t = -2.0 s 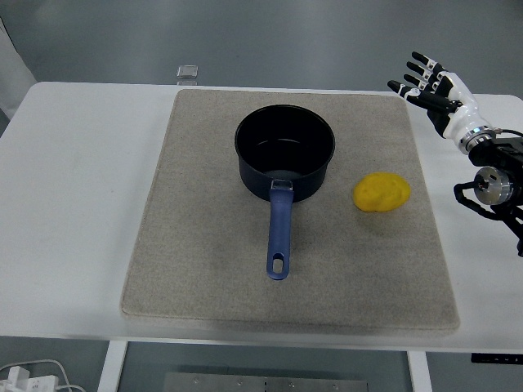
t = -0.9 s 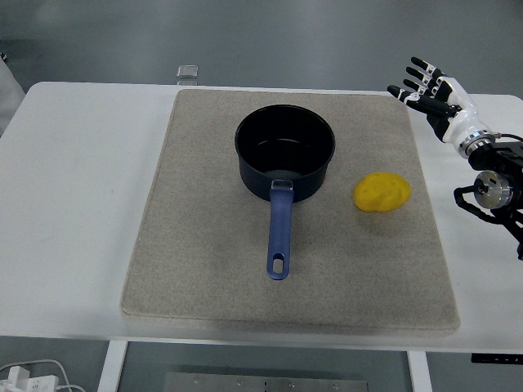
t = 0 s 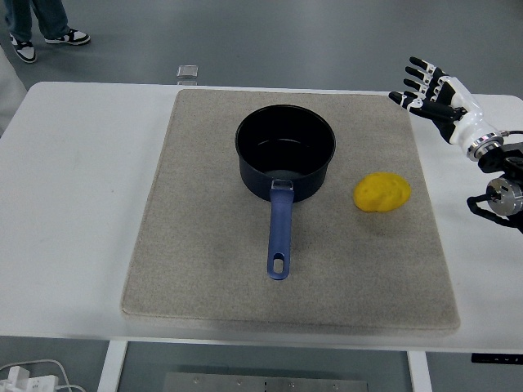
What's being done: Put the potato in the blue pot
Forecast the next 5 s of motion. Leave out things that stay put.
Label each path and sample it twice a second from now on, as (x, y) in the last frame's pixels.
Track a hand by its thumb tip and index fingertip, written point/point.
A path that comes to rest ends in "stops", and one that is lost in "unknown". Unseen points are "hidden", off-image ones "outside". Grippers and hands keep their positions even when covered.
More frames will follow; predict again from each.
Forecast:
yellow potato: (382, 192) (382, 192) (382, 192) (382, 192) (381, 191) (379, 189) (380, 190) (380, 189) (383, 185) (383, 185) (372, 185)
robot hand: (390, 95)/(411, 59) (420, 139)/(428, 81) (402, 217)/(390, 159) (400, 215)/(386, 158) (388, 211)/(375, 154) (387, 212)/(371, 159) (389, 211)/(373, 168) (391, 207)/(377, 167) (395, 201)/(382, 163) (395, 200)/(382, 163) (383, 201)/(372, 163)

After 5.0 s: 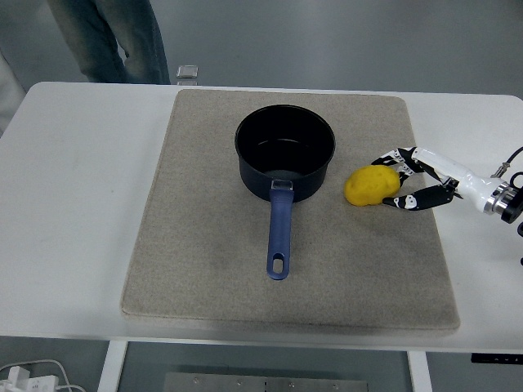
yellow potato: (372, 185) (371, 186) (374, 186) (376, 185) (377, 185) (377, 185) (377, 185) (380, 186) (384, 184) (404, 164) (426, 96)
robot hand: (383, 201)/(372, 163) (383, 202)/(372, 165) (385, 202)/(375, 162) (387, 201)/(376, 154) (385, 201)/(374, 148) (376, 204)/(364, 151) (367, 207)/(354, 159) (372, 207)/(359, 169) (375, 205)/(362, 167) (395, 184)/(383, 147) (414, 119)/(404, 77)

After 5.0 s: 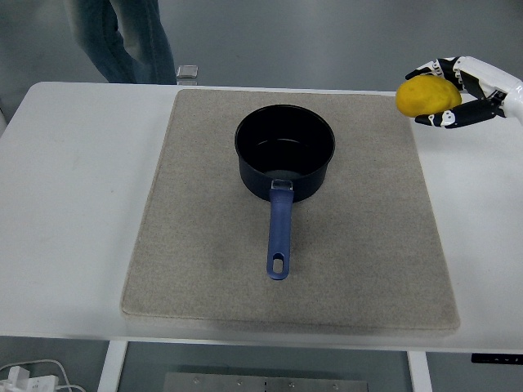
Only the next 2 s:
yellow potato: (427, 96) (383, 83) (307, 101) (290, 105) (286, 161)
robot hand: (416, 119)/(406, 78) (373, 106)/(361, 63) (300, 124)/(283, 84) (284, 128)/(266, 87) (288, 135)/(271, 78)

